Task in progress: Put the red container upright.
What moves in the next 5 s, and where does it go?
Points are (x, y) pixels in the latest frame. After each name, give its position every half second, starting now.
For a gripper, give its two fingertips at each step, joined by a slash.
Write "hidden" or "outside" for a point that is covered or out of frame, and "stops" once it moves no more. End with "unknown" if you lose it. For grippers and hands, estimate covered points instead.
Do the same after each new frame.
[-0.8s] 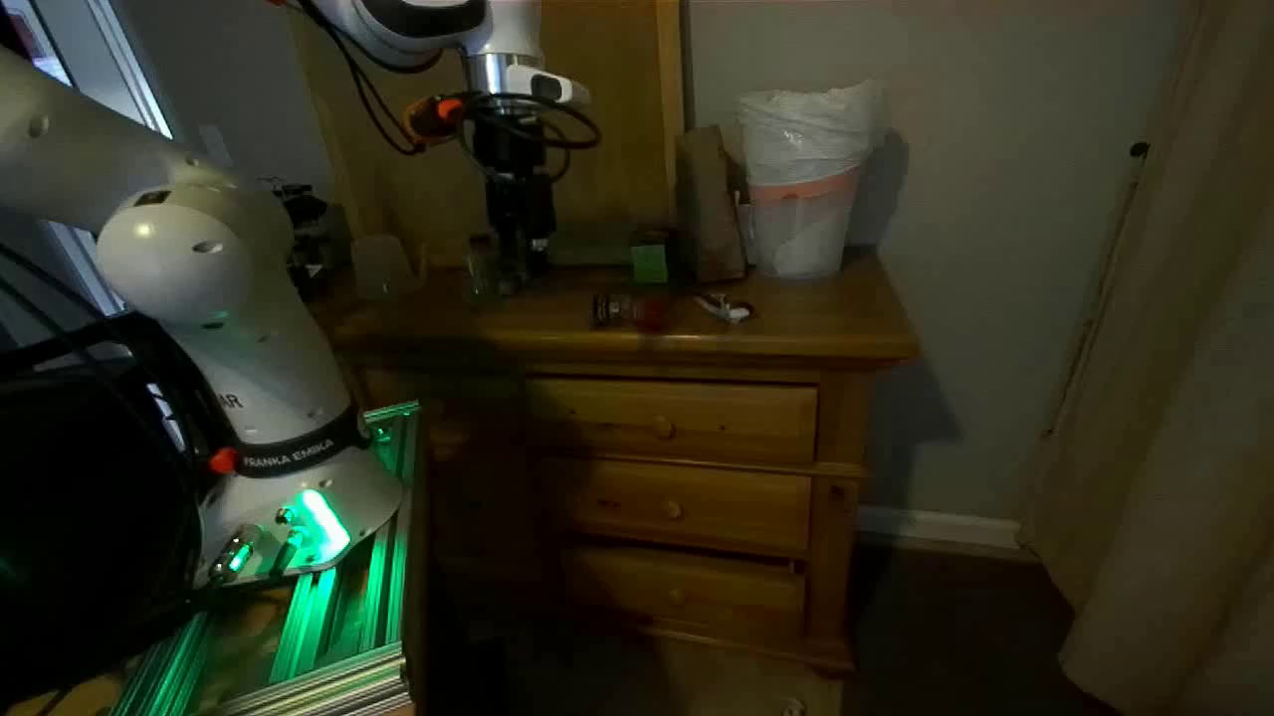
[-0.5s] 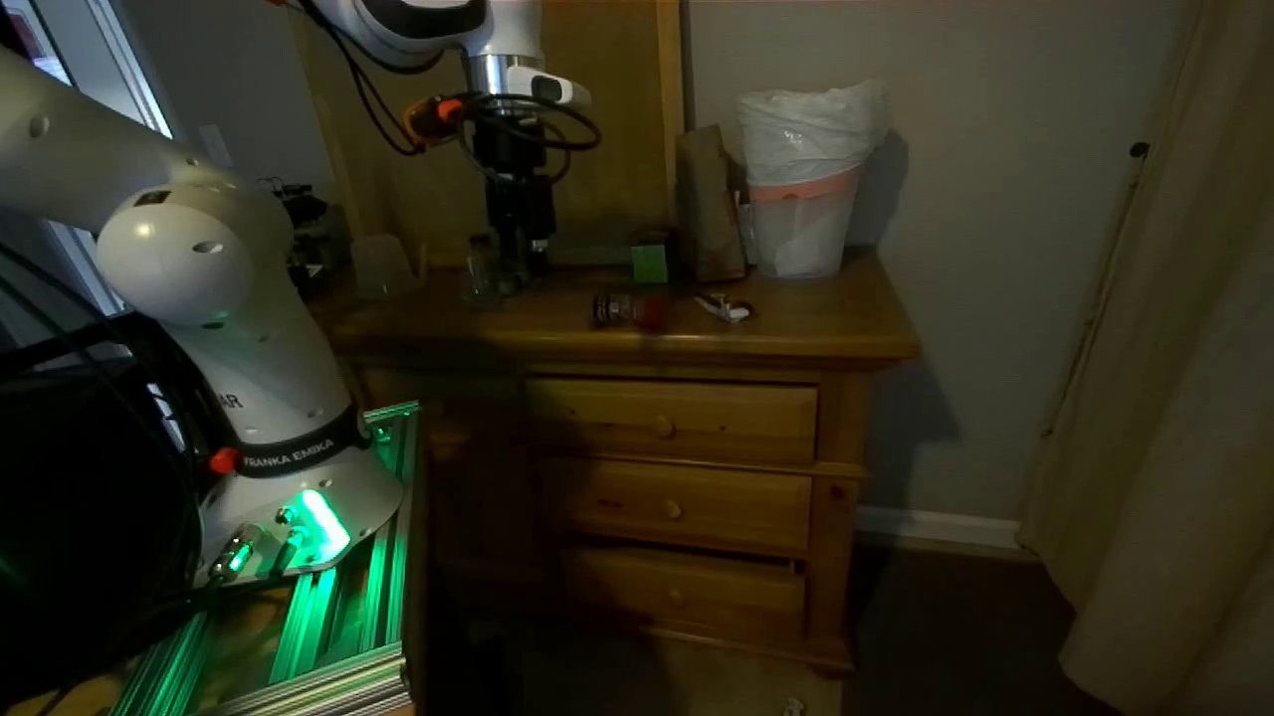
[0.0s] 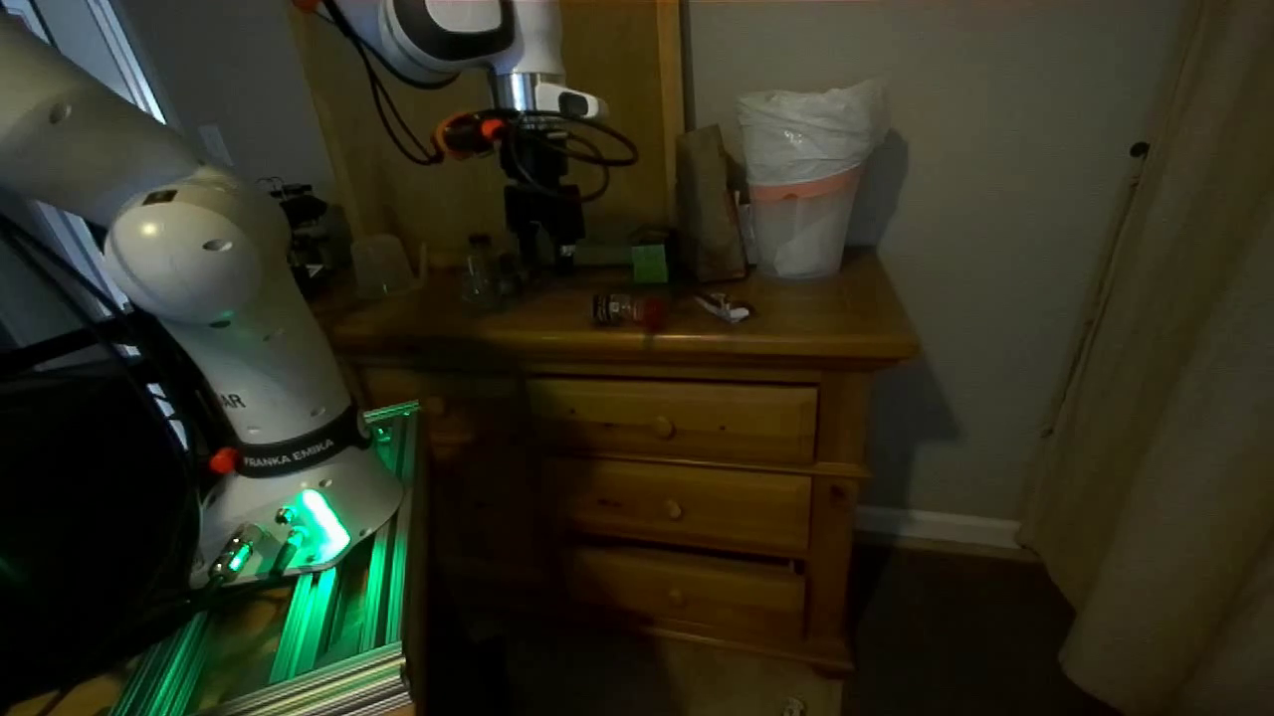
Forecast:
gripper: (568, 274)/(536, 267) (626, 272)/(593, 260) (645, 289)/(621, 270) (652, 304)/(636, 279) (655, 310)/(641, 282) (666, 323)/(653, 297) (662, 321)/(651, 300) (658, 323)/(645, 293) (658, 320)/(651, 287) (648, 331)/(645, 298) (642, 328)/(643, 305)

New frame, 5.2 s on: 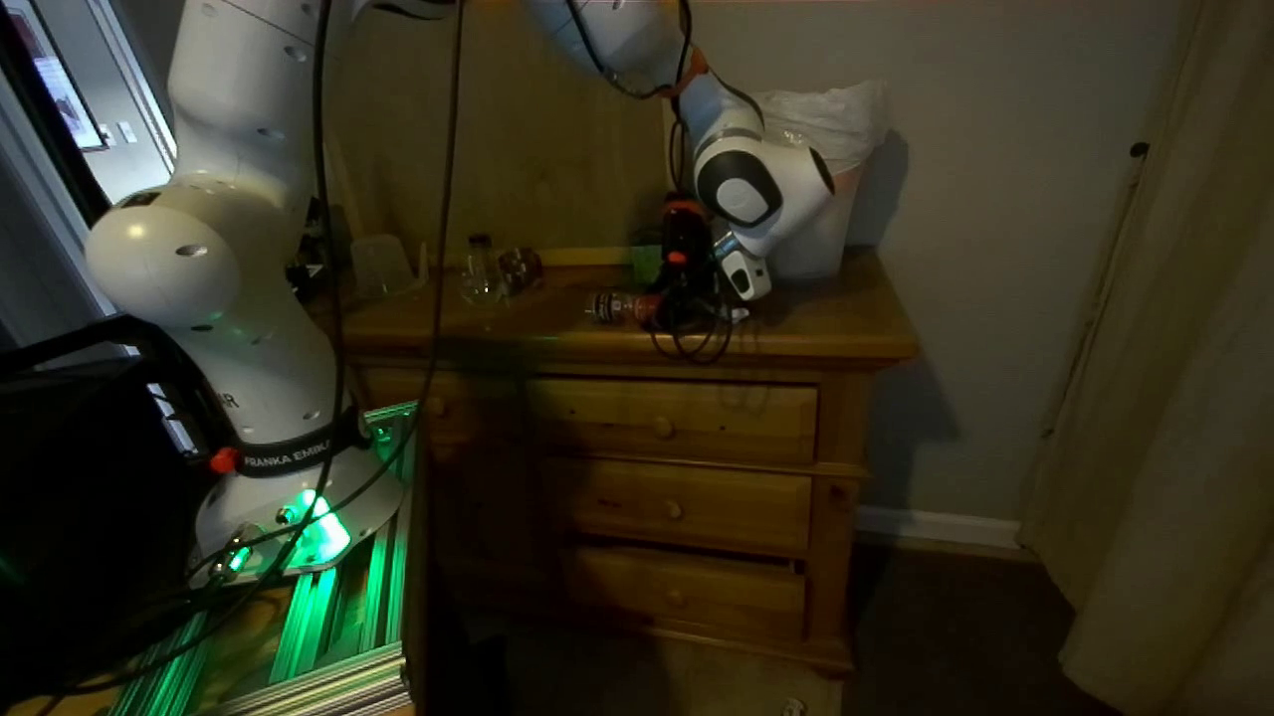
spice bottle with red cap: (627, 310) (627, 308) (629, 302) (616, 260) (619, 239) (645, 245) (653, 245) (643, 255) (639, 259) (636, 263) (627, 267)
gripper: (645, 330)/(647, 301) (647, 328)/(649, 301) (649, 319)/(650, 296) (640, 259)/(631, 245) (645, 230)/(627, 224) (672, 229)/(648, 226) (678, 221)/(650, 222) (659, 233)/(631, 236) (654, 236)/(625, 239) (655, 238)/(626, 241) (660, 237)/(614, 243)

